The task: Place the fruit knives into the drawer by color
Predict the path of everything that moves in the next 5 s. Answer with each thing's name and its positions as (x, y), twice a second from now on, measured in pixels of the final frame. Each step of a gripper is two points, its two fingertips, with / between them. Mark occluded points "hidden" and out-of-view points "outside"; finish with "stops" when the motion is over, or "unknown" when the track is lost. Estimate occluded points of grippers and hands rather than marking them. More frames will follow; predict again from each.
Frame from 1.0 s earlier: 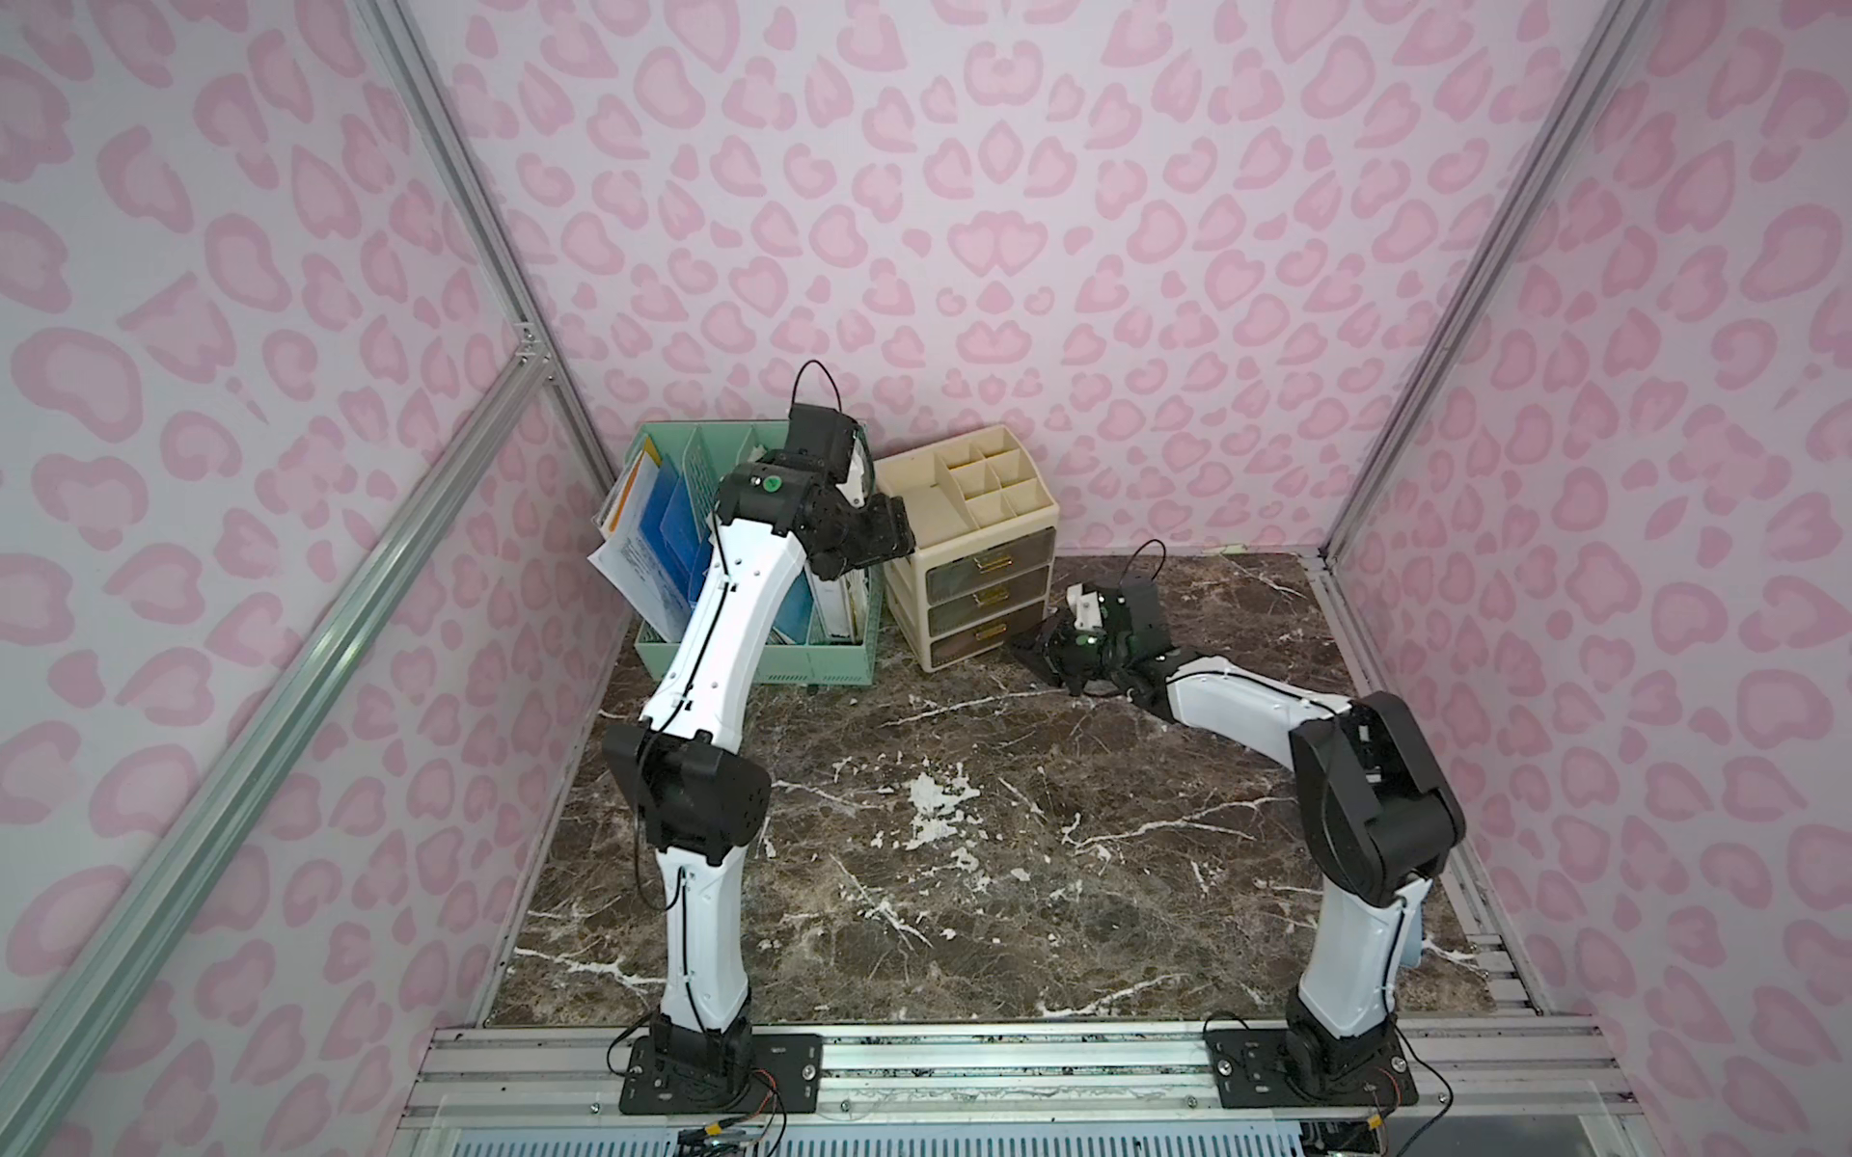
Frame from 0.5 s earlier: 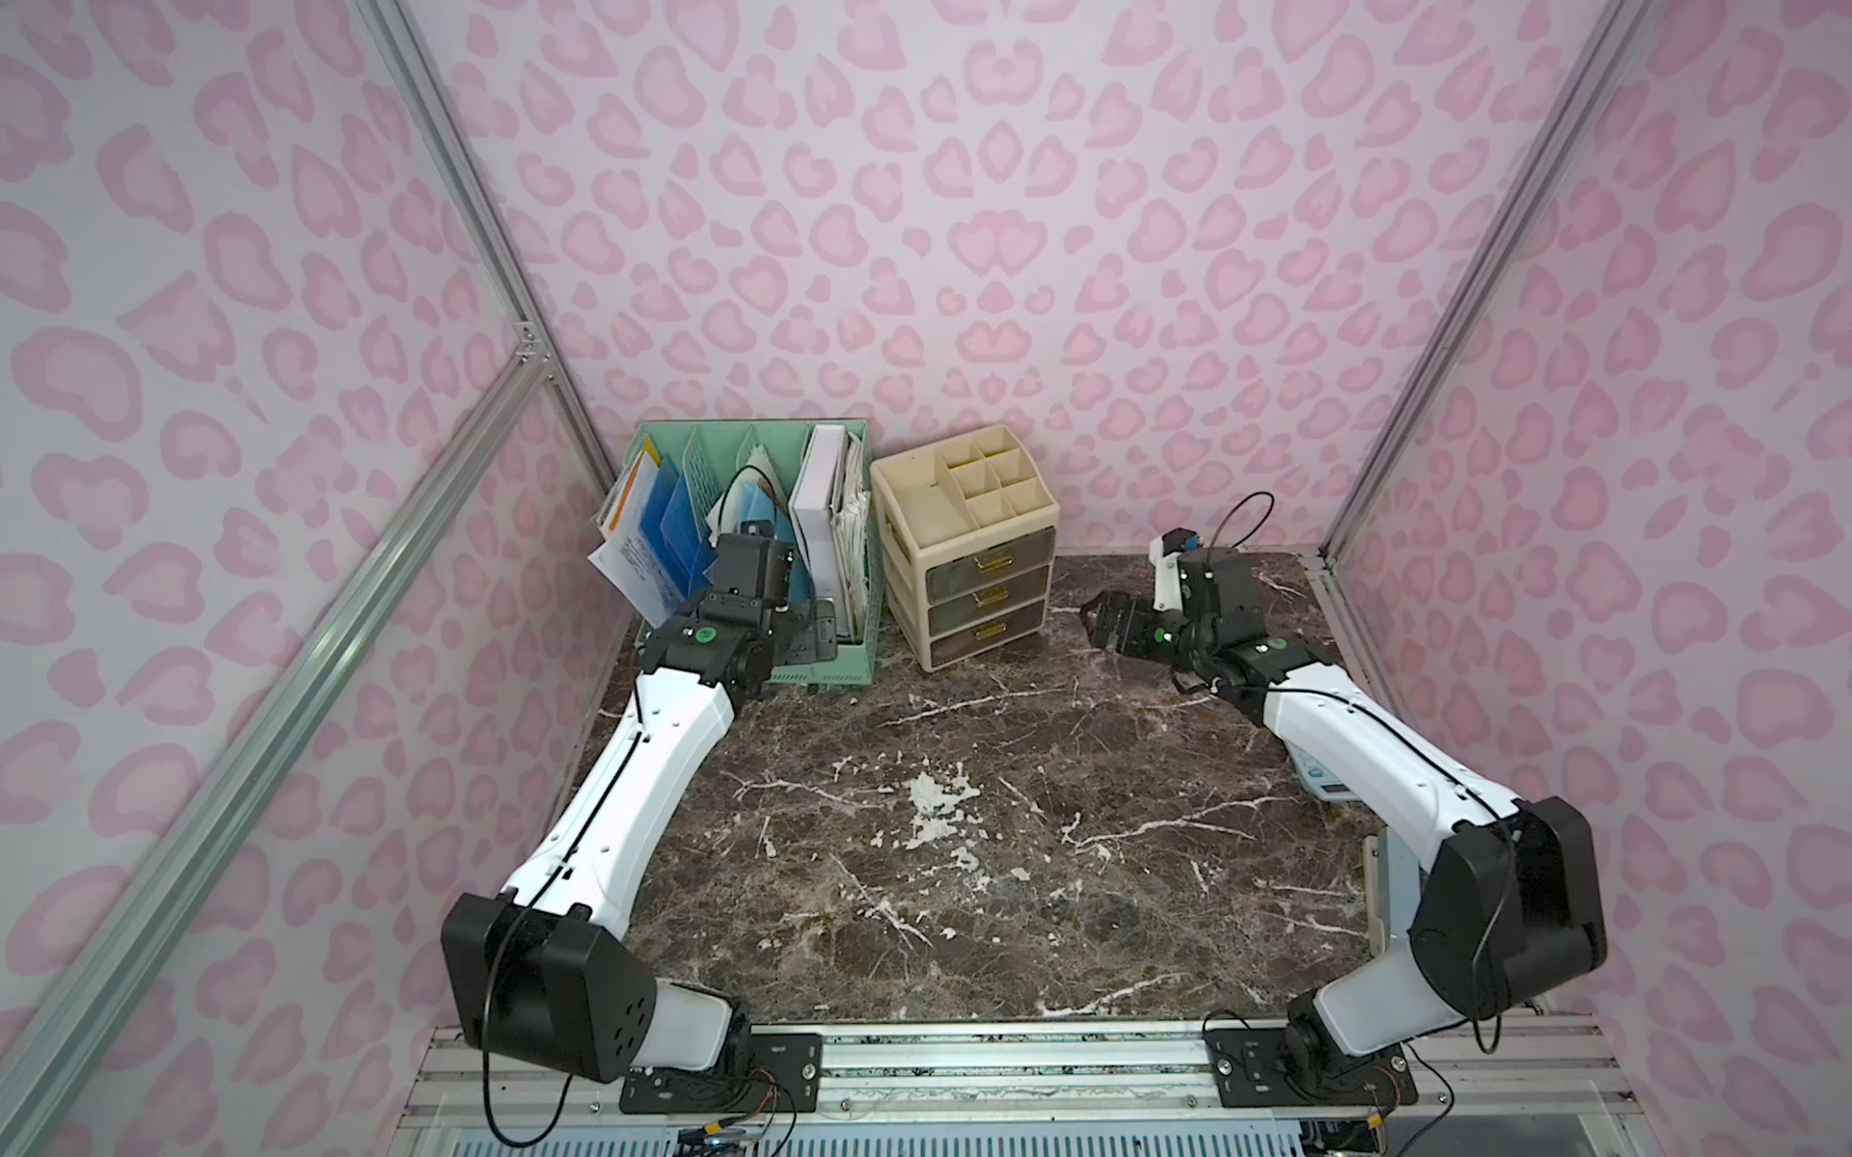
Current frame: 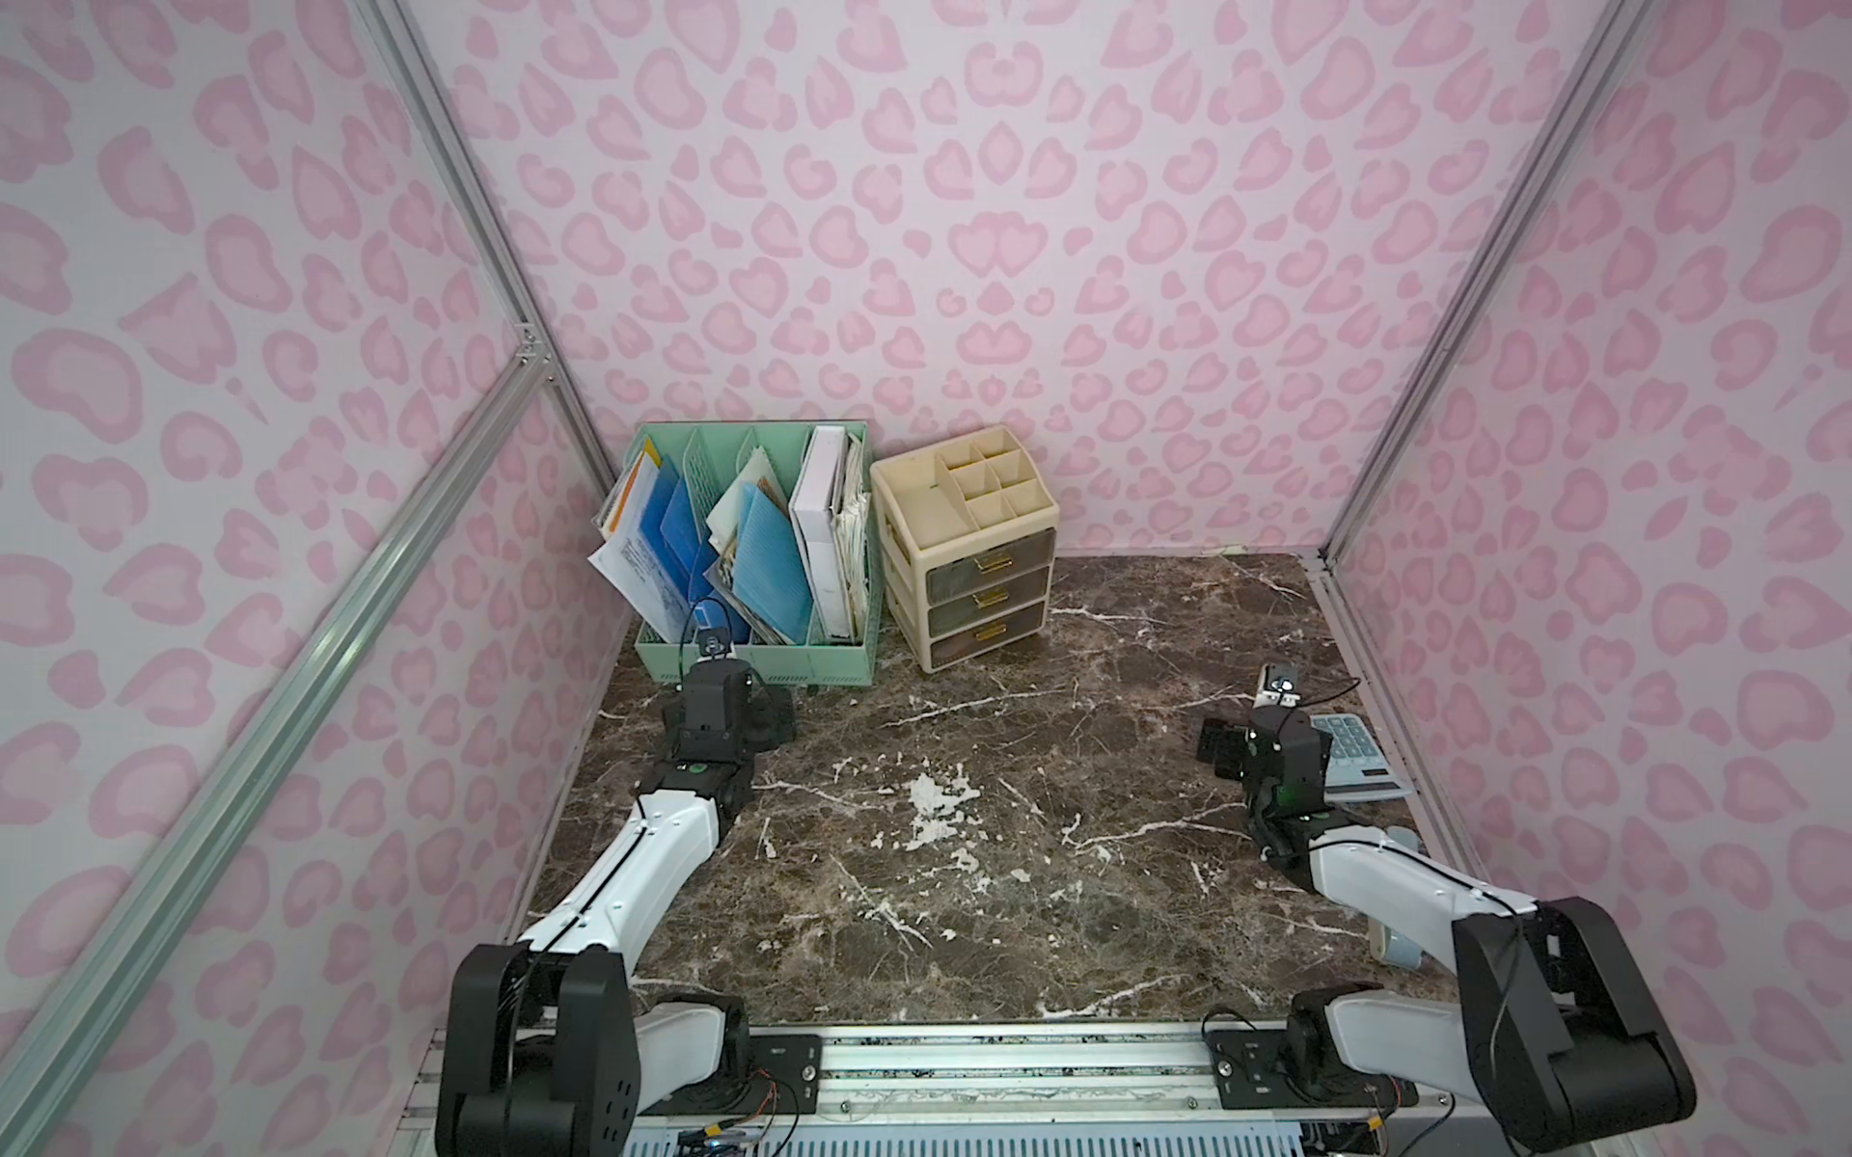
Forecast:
robot's left gripper: (700, 707)/(775, 693) (694, 709)/(766, 694) (710, 739)/(778, 726) (721, 720)/(790, 711) stops

